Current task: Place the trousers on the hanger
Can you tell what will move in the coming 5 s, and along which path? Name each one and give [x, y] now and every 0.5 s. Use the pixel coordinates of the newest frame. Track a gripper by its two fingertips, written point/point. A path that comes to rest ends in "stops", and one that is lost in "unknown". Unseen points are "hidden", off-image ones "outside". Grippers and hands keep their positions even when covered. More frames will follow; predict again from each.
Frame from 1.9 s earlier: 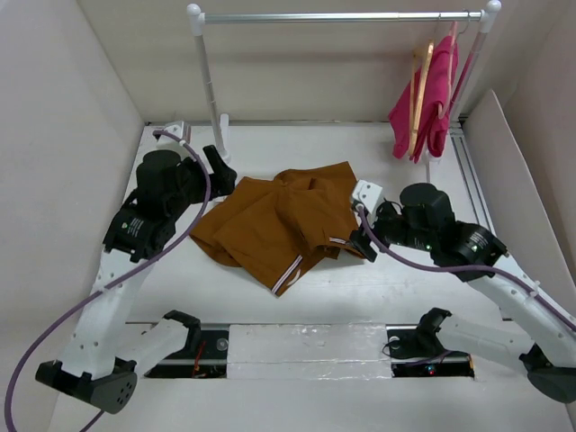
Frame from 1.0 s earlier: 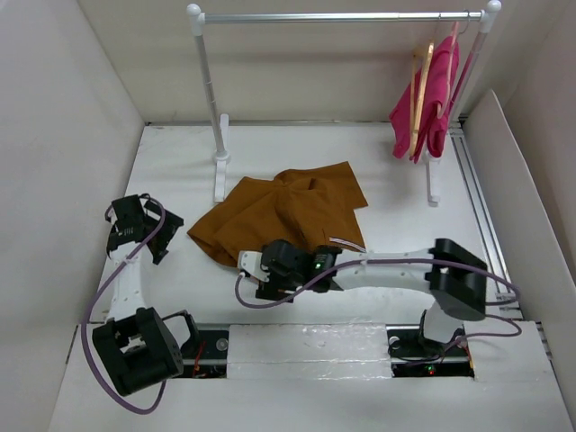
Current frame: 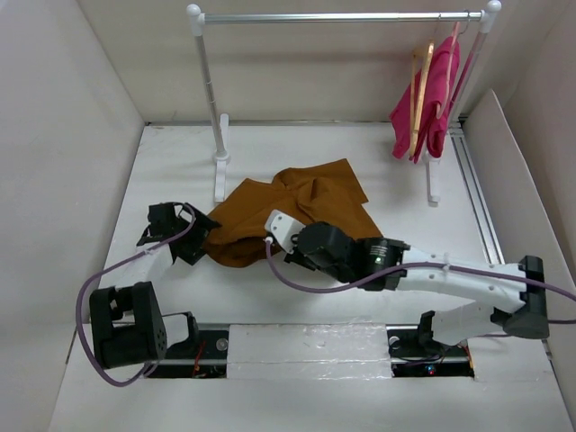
brown trousers: [292, 214] [295, 216] [253, 220] [272, 219] [278, 215] [278, 214] [285, 216] [295, 235] [295, 241] stops
robot's left gripper: [205, 250]/[219, 224] [212, 198]/[213, 196] [108, 73]/[109, 71] [214, 147]/[238, 137] [194, 180]/[218, 168] [205, 245]/[226, 226] [193, 247]/[213, 225] [184, 234]/[206, 214] [195, 221]/[210, 210] [145, 125]/[162, 110] [129, 135]/[146, 122]
robot's right gripper: [293, 240]/[293, 240] [314, 194]/[314, 194] [388, 146]/[388, 146] [391, 167]/[391, 167] [345, 212]/[345, 212] [321, 297]/[330, 275] [344, 274]/[344, 274] [382, 270]/[409, 262] [292, 266]/[297, 255] [210, 300]/[209, 283] [199, 308]/[193, 287]

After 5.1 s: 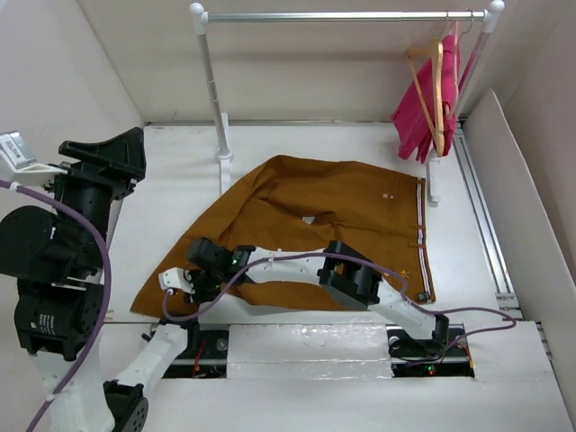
brown trousers: [295, 241] [303, 237] [308, 233] [305, 233] [305, 233] [307, 225] [316, 220] [321, 219] [321, 219] [320, 219] [315, 222]
robot's left gripper: [124, 137]/[141, 124] [134, 141]/[152, 128] [166, 191]/[182, 179] [201, 255]/[215, 242] [213, 258]/[220, 249] [225, 212]/[227, 210] [303, 192]/[305, 191] [285, 200]/[307, 190] [241, 259]/[256, 240] [244, 245]/[246, 243] [203, 198]/[205, 196]
robot's right gripper: [198, 302]/[196, 295] [171, 252]/[171, 252] [217, 168]/[222, 163] [270, 276]/[275, 260] [303, 293]/[309, 277] [333, 275]/[345, 264] [355, 245]/[370, 239] [366, 248]/[381, 241] [360, 252]/[374, 244] [355, 258]/[369, 249] [360, 261]/[374, 254]

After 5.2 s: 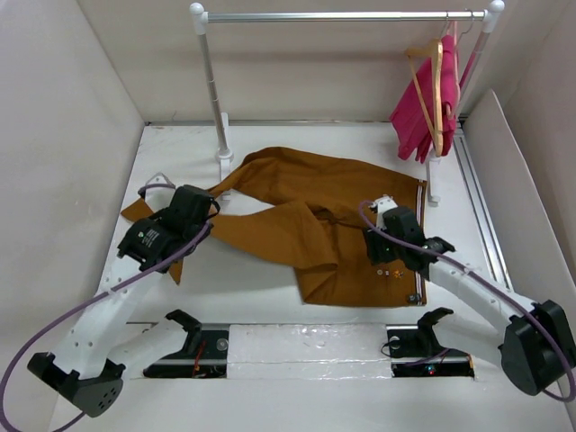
brown trousers: [312, 224] [295, 230] [289, 234] [294, 234] [307, 234] [316, 237] [315, 236] [314, 236] [314, 236] [314, 236] [323, 231]
robot's left gripper: [198, 227]/[200, 225] [139, 225]/[148, 215] [164, 203]/[183, 182] [163, 201]/[178, 181] [158, 218]/[171, 198] [145, 224]/[156, 204] [151, 222]/[152, 219] [138, 193]/[139, 191] [144, 173]/[149, 162] [148, 212]/[155, 200] [156, 221]/[164, 210]
robot's right gripper: [369, 253]/[384, 247] [399, 226]/[422, 226] [404, 231]/[425, 239] [405, 224]/[405, 224] [459, 195]/[459, 195] [444, 191]/[464, 201] [374, 237]/[387, 234] [326, 267]/[340, 253] [260, 276]/[269, 254] [244, 248]/[249, 236] [274, 204]/[274, 204]

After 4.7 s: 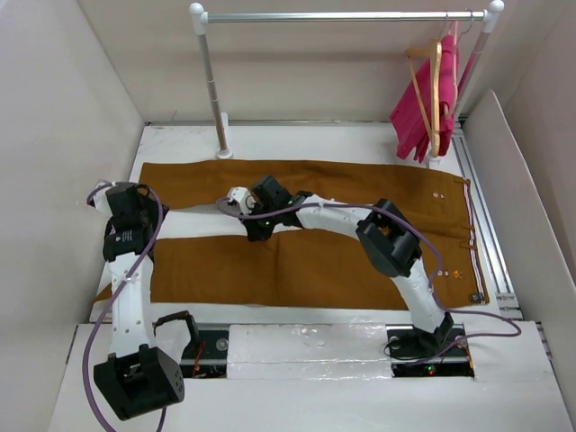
brown trousers: [314, 236] [331, 227] [335, 225] [335, 225] [334, 224] [331, 229] [332, 226] [333, 228] [335, 225] [335, 217] [335, 216]
robot's left gripper: [154, 218]/[161, 207] [148, 234]/[164, 213] [155, 262]/[162, 238] [165, 237]/[165, 234] [126, 179]/[127, 177] [130, 238]/[130, 236] [103, 177]/[104, 174] [138, 177]/[139, 175] [133, 178]/[134, 176] [130, 187]/[131, 185] [138, 185]/[139, 183]
robot's right gripper: [250, 238]/[250, 238] [284, 209]/[284, 209] [289, 220]/[289, 220] [281, 233]/[281, 233] [281, 237]/[281, 237] [287, 262]/[295, 241] [402, 241]/[411, 241] [442, 260]/[462, 272] [459, 259]/[460, 260] [453, 214]/[478, 229] [453, 267]/[470, 286]

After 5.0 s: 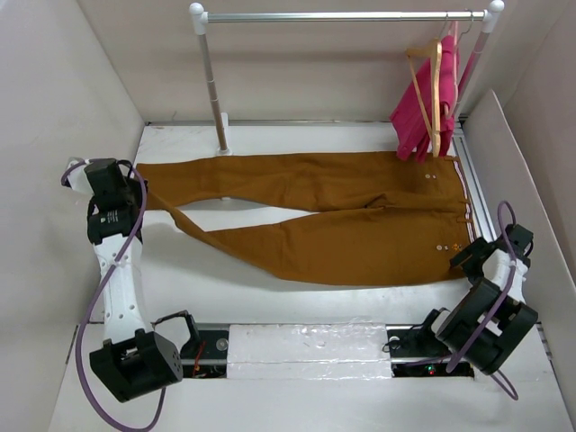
brown trousers: [335, 216] [335, 216] [322, 215] [305, 218] [306, 221] [305, 220] [303, 211] [300, 210] [298, 210] [299, 211] [307, 194]
robot's left gripper: [138, 185]/[139, 183] [135, 186]/[136, 184] [127, 197]/[128, 195] [114, 171]/[115, 169] [146, 240]/[164, 220] [179, 244]/[182, 242] [146, 220]/[147, 219] [126, 228]/[141, 210] [127, 264]/[133, 245] [137, 252]/[137, 250] [103, 204]/[104, 202]
robot's right gripper: [453, 267]/[470, 286] [468, 272]/[471, 275] [490, 234]/[490, 234] [487, 183]/[487, 183] [473, 191]/[473, 191] [463, 193]/[463, 193] [460, 192]/[460, 192] [452, 192]/[452, 192] [449, 192]/[449, 192] [459, 202]/[459, 202] [472, 188]/[472, 188]

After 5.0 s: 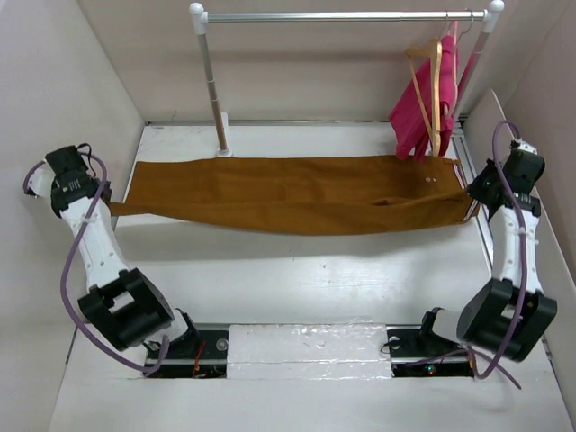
robot's left gripper: [103, 203]/[103, 200] [122, 155]/[123, 153] [132, 173]/[143, 159] [132, 203]/[142, 187] [148, 190]/[157, 174] [152, 188]/[153, 187] [128, 192]/[143, 174] [145, 226]/[157, 208] [140, 206]/[148, 192] [142, 202]/[143, 200] [141, 202]/[142, 200]
robot's right gripper: [472, 186]/[472, 186] [459, 158]/[459, 158] [451, 144]/[473, 157] [439, 159]/[440, 159] [410, 176]/[423, 179] [400, 196]/[414, 195] [381, 216]/[395, 212] [379, 225]/[398, 219] [392, 229]/[417, 226] [432, 227]/[448, 247] [447, 215]/[447, 215]

